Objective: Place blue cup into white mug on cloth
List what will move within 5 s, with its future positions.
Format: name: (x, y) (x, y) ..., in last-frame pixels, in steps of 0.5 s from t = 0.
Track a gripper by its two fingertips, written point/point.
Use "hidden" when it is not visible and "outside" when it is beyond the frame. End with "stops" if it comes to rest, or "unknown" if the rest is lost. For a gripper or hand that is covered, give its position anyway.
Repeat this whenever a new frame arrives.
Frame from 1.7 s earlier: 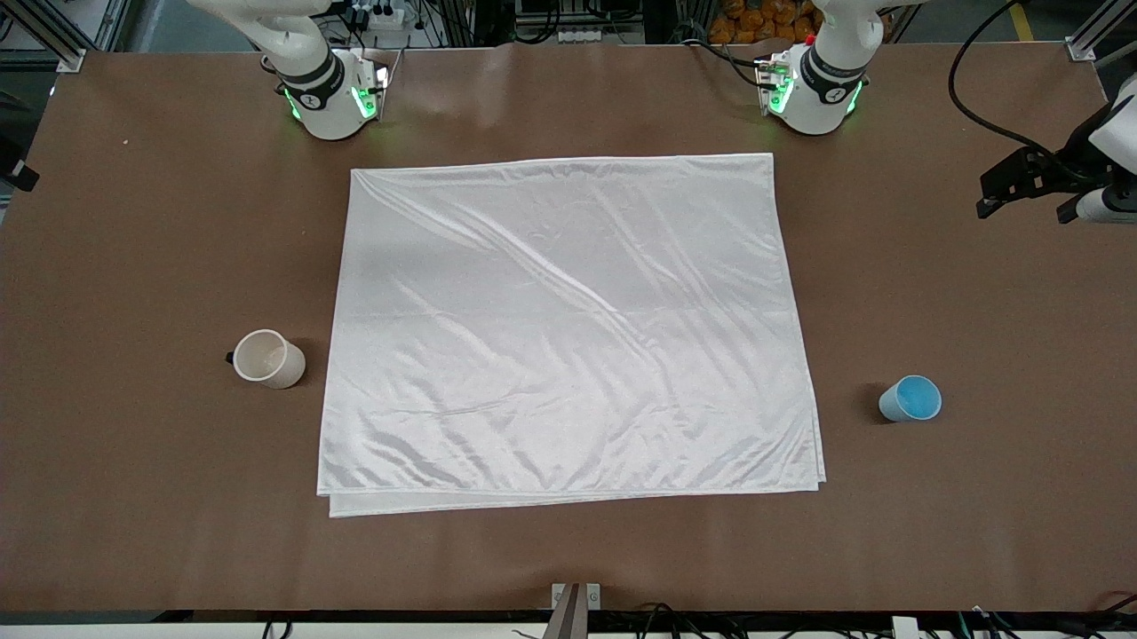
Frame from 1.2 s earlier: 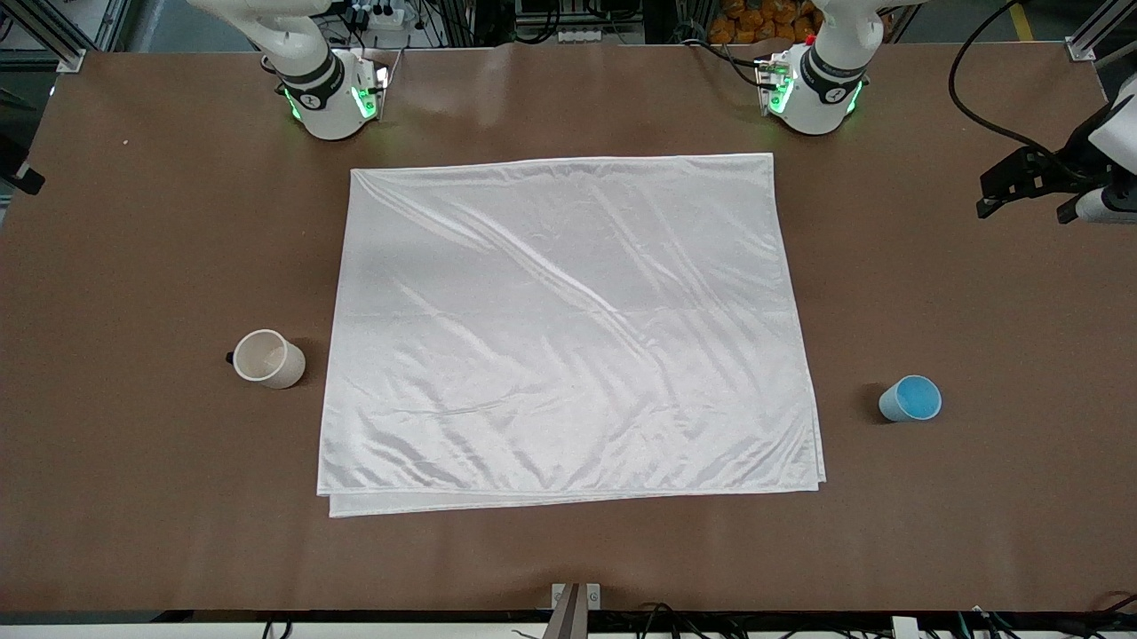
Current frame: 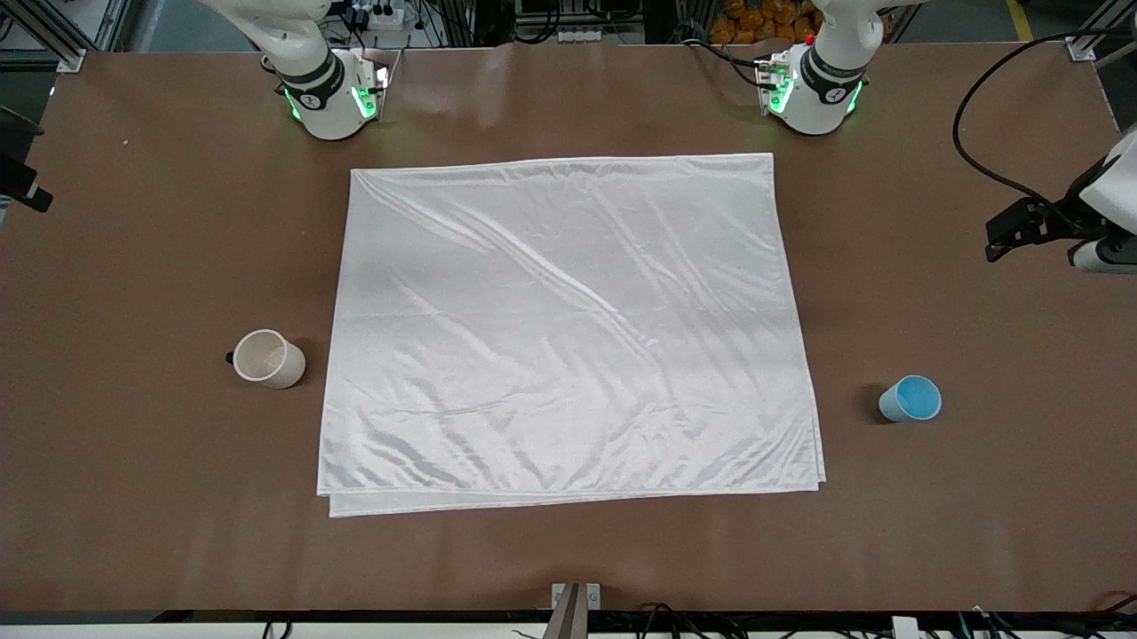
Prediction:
white mug: (268, 359) (268, 359) (268, 359) (268, 359) (268, 359) (268, 359) (268, 359) (268, 359) (268, 359) (268, 363) (304, 364)
robot's left gripper: (990, 258)/(1066, 260) (974, 272)/(1045, 275) (962, 292)/(1030, 295) (936, 316)/(998, 320) (926, 335)/(986, 339) (914, 344)/(970, 348) (902, 363)/(957, 367) (891, 383)/(944, 388) (873, 393)/(925, 399) (877, 395)/(912, 400) (898, 399)/(900, 399)
robot's right gripper: outside/(46, 204) (17, 257)/(82, 271) (90, 287)/(139, 310) (138, 307)/(172, 341) (170, 318)/(193, 358) (194, 337)/(209, 378) (215, 343)/(227, 381) (226, 350)/(234, 381) (234, 358)/(238, 377) (230, 369)/(232, 378) (261, 371)/(263, 380)

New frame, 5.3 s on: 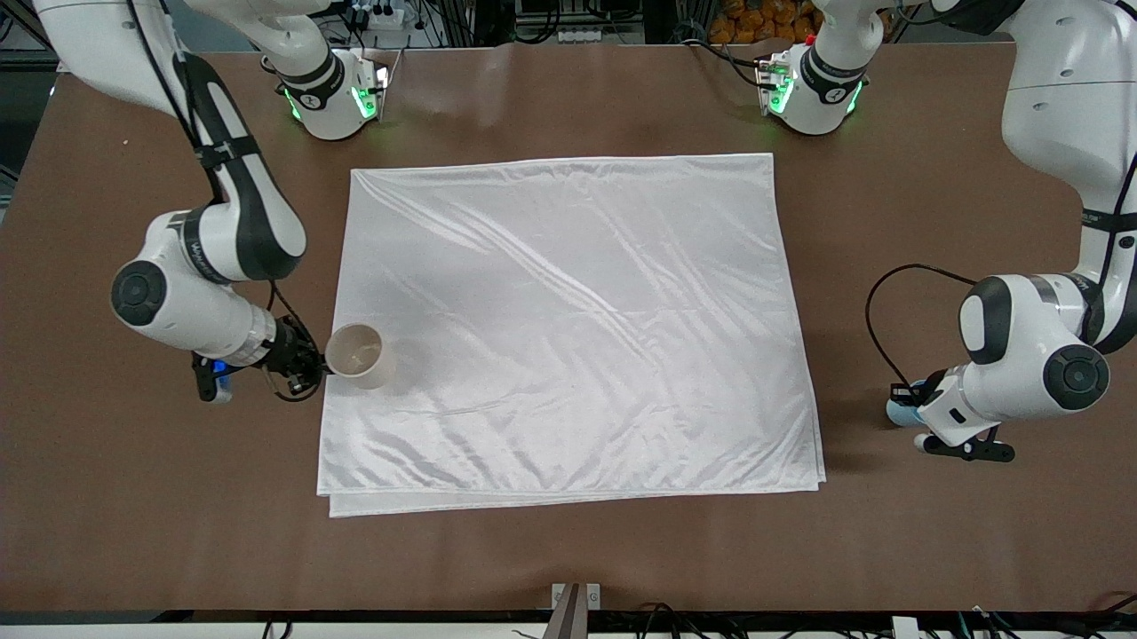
white mug: (359, 355) (448, 335) (526, 319) (559, 316) (576, 316) stops
blue cup: (915, 403) (880, 398) (853, 394) hidden hidden hidden hidden hidden hidden (592, 282) (592, 286)
robot's left gripper: (904, 401)/(906, 401) (901, 405)/(903, 405) (824, 390)/(826, 390) (793, 383)/(795, 382) (760, 376)/(762, 376) (714, 364)/(716, 364) (664, 344)/(666, 343) (637, 335)/(639, 334) (594, 303)/(595, 302) (576, 288)/(578, 287) (574, 293)/(576, 293)
robot's right gripper: (321, 363)/(323, 372) (416, 335)/(419, 345) (490, 322)/(494, 331) (521, 324)/(524, 333) (538, 322)/(541, 330) (542, 314)/(553, 342) (483, 310)/(500, 358) (355, 281)/(376, 332) (204, 240)/(237, 287) (113, 200)/(159, 236) (51, 194)/(110, 219)

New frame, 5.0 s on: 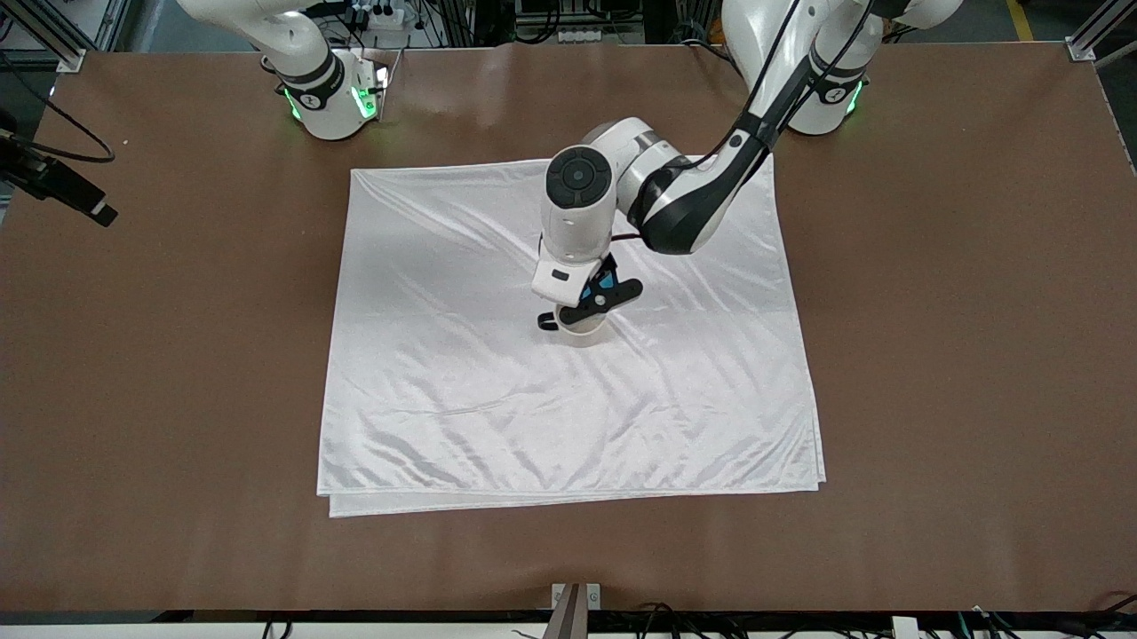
blue cup: (592, 286) (586, 286) (585, 293) (586, 307) stops
robot's left gripper: (574, 293)/(576, 293) (567, 295)/(569, 294) (567, 295)/(569, 294) (564, 301)/(577, 296) (554, 314)/(598, 295) (608, 360)/(657, 339) (722, 397)/(776, 380) (859, 416)/(918, 405) (939, 400)/(1001, 391) (978, 325)/(1050, 320) (1001, 225)/(1078, 222)
robot's right gripper: (51, 194)/(110, 219) (44, 200)/(106, 219) (41, 209)/(105, 228) (28, 208)/(93, 228) (25, 222)/(92, 243) (18, 246)/(87, 266) (24, 250)/(93, 269) (32, 248)/(104, 259) (35, 235)/(108, 243) stops

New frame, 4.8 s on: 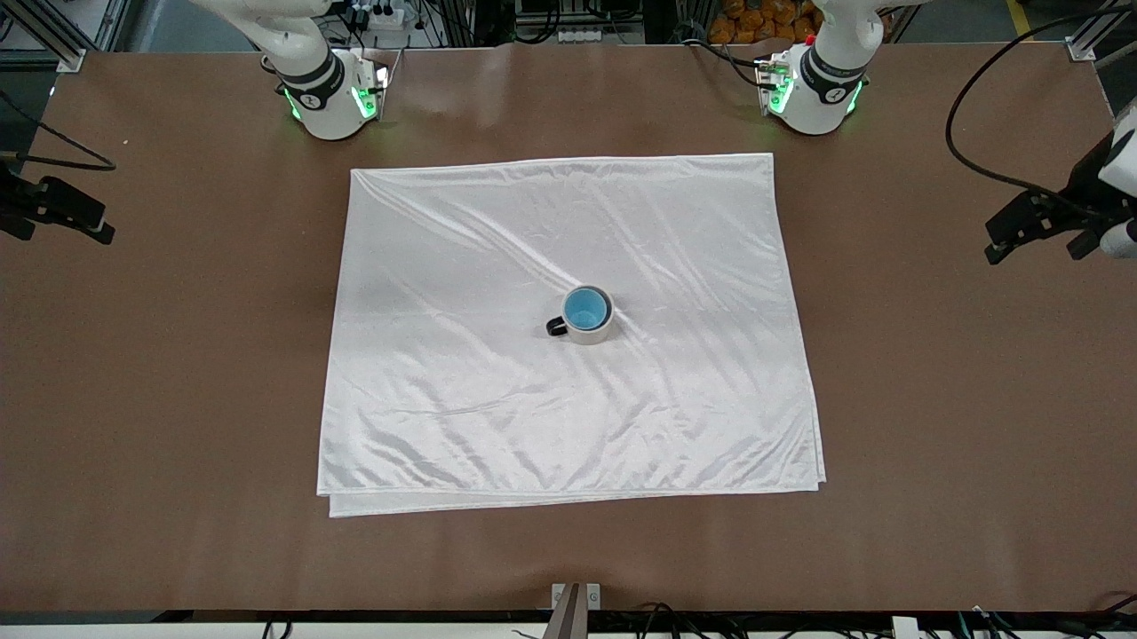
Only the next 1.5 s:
robot's left gripper: (991, 260)/(1066, 254) (1002, 218)/(1075, 218) (987, 223)/(1059, 224) (992, 218)/(1066, 217)

